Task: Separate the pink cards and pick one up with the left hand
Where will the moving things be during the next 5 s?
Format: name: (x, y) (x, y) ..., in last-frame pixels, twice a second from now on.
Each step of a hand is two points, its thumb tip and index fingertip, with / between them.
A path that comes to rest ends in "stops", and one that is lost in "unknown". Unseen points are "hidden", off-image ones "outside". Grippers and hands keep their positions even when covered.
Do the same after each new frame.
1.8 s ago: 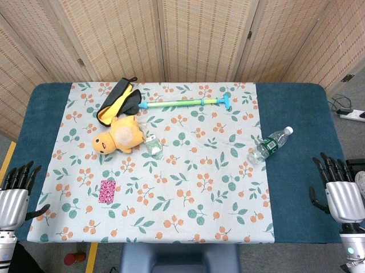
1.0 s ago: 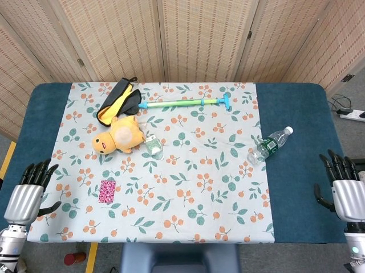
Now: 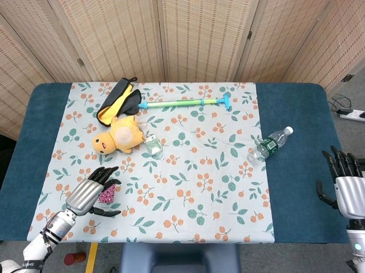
pink patterned card: (107, 192) (107, 192) (107, 192) (107, 192) (102, 192) (98, 192) (98, 192) (98, 192) (95, 193) (90, 194) (87, 195)
pink patterned card: hidden hidden hidden hidden hidden (103, 192) (103, 192) (103, 192) (99, 193) (93, 194) (89, 194)
left robot hand: (121, 212)/(121, 183) (125, 212)/(123, 187) (119, 213)/(115, 189) (120, 214)/(115, 191) (112, 213)/(106, 191) (106, 211)/(100, 191) (112, 211)/(106, 189) (119, 213)/(113, 191) (114, 212)/(108, 192) (107, 212)/(100, 192) (102, 212)/(95, 192)

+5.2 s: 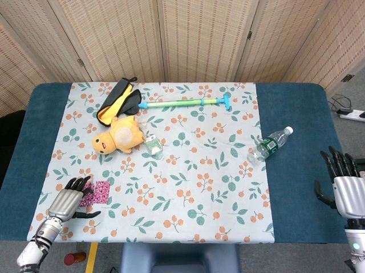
pink patterned card: (86, 195) (83, 196) (77, 197) (73, 198) (66, 199) (62, 200) stops
left robot hand: (101, 212)/(94, 192) (98, 211)/(89, 193) (92, 213)/(84, 195) (89, 214)/(80, 197) (83, 214)/(73, 198) (82, 212)/(74, 193) (85, 209)/(91, 181) (103, 206)/(103, 179) (107, 206)/(106, 180) (104, 205)/(104, 179) (102, 205)/(103, 179)

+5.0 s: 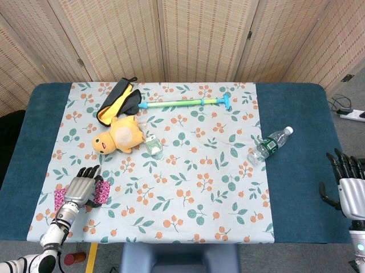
pink patterned card: (102, 192) (95, 192) (67, 194) (63, 198) (60, 200) (61, 200) (61, 200) hidden hidden hidden hidden
left robot hand: (102, 205)/(103, 179) (92, 203)/(95, 179) (67, 206)/(64, 183) (63, 211)/(60, 188) (60, 212)/(58, 188) (62, 212)/(59, 188) (64, 212)/(61, 186) (74, 211)/(73, 182) (81, 211)/(82, 183) stops

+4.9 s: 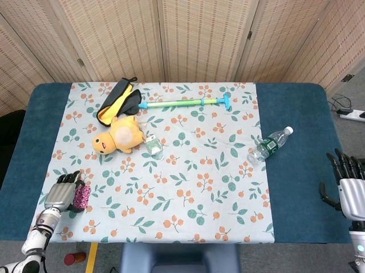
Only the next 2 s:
pink patterned card: (82, 197) (78, 196) (64, 197) (62, 200) (62, 200)
left robot hand: (84, 209)/(85, 185) (80, 208)/(80, 184) (68, 209)/(65, 185) (66, 211)/(62, 188) (64, 212)/(62, 186)

